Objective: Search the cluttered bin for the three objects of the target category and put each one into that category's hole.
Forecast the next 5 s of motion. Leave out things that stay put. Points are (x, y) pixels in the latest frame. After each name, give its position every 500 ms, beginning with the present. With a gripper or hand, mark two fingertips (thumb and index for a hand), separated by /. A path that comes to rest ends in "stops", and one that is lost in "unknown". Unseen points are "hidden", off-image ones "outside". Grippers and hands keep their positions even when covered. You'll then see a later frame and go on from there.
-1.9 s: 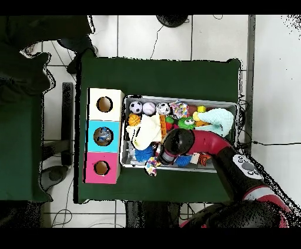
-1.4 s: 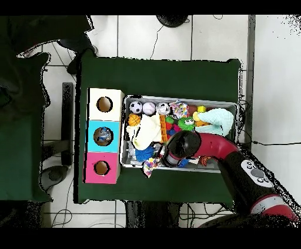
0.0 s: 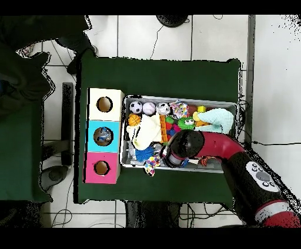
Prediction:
multicolored polka-dot cloth: (151, 165) (151, 165) (155, 163) (157, 162) stops
green plastic dish: hidden hidden hidden hidden hidden hidden hidden hidden (11, 78) (24, 31) hidden
human hand: outside outside outside outside outside outside outside outside (9, 83)/(5, 91) (25, 34)/(16, 40) outside
gripper: (165, 158)/(173, 163) (159, 160)/(166, 164) (159, 160)/(166, 163) (161, 159)/(169, 161) (163, 158)/(171, 161) (166, 157)/(174, 159) (166, 153)/(174, 155) (166, 148)/(174, 150) (168, 148)/(172, 150) (173, 149)/(173, 149) (173, 147)/(173, 147)

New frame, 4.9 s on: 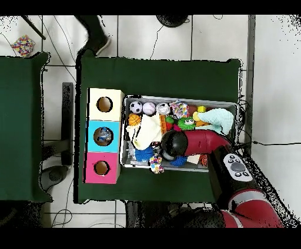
gripper: (173, 148)/(173, 148) (165, 146)/(165, 146) (165, 153)/(165, 153) (160, 157)/(160, 157) (157, 158)/(158, 158) (153, 155)/(161, 158) (155, 152)/(162, 156) (154, 151)/(162, 154) (154, 148)/(163, 151) (159, 144)/(167, 146) (163, 140)/(171, 142)

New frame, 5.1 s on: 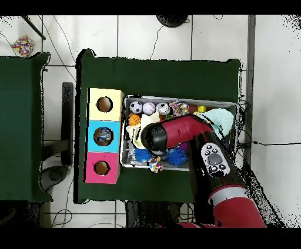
gripper: (163, 140)/(172, 141) (168, 141)/(176, 143) (166, 143)/(173, 146) (165, 144)/(172, 148) (164, 144)/(171, 149) (164, 143)/(171, 148) (164, 144)/(171, 148) (167, 147)/(167, 147) (167, 147)/(167, 147) (167, 148)/(167, 148) (169, 152)/(169, 152)

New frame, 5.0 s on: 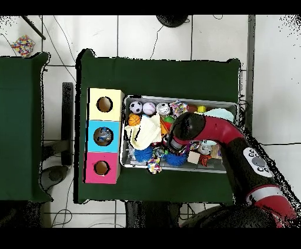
gripper: (169, 152)/(169, 152) (171, 153)/(171, 153) (174, 154)/(174, 154) (185, 146)/(185, 146) (190, 124)/(190, 124) (185, 116)/(194, 120) (189, 116)/(197, 121) (183, 121)/(190, 127) (171, 129)/(177, 135) (164, 134)/(171, 140) (159, 142)/(165, 147)

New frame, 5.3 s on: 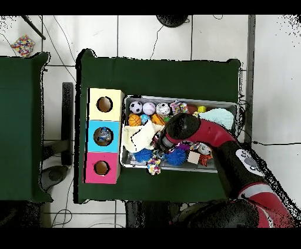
blue plastic bowl: hidden hidden hidden hidden hidden hidden hidden hidden (59, 17) (46, 75) hidden
gripper: (155, 146)/(162, 151) (151, 152)/(157, 157) (154, 151)/(161, 156) (161, 151)/(169, 155) (167, 147)/(175, 151) (174, 144)/(181, 149) (174, 146)/(181, 151) (174, 145)/(181, 150) (174, 142)/(181, 148) (173, 143)/(180, 149) (170, 147)/(177, 153)

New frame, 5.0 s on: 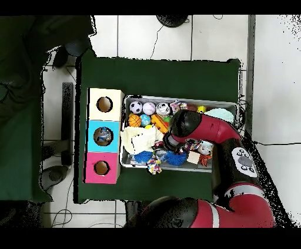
multicolored polka-dot cloth: (154, 166) (154, 166) (154, 166) (154, 166) (153, 166) (153, 166) (152, 167) (156, 166) (159, 160) stops
gripper: (170, 147)/(177, 153) (164, 156)/(171, 162) (162, 159)/(168, 164) (160, 158)/(167, 163) (160, 157)/(166, 162) (161, 160)/(164, 162) (161, 160)/(164, 162) (165, 157)/(167, 159) (165, 154)/(167, 155) (162, 154)/(162, 154) (154, 159)/(154, 159)

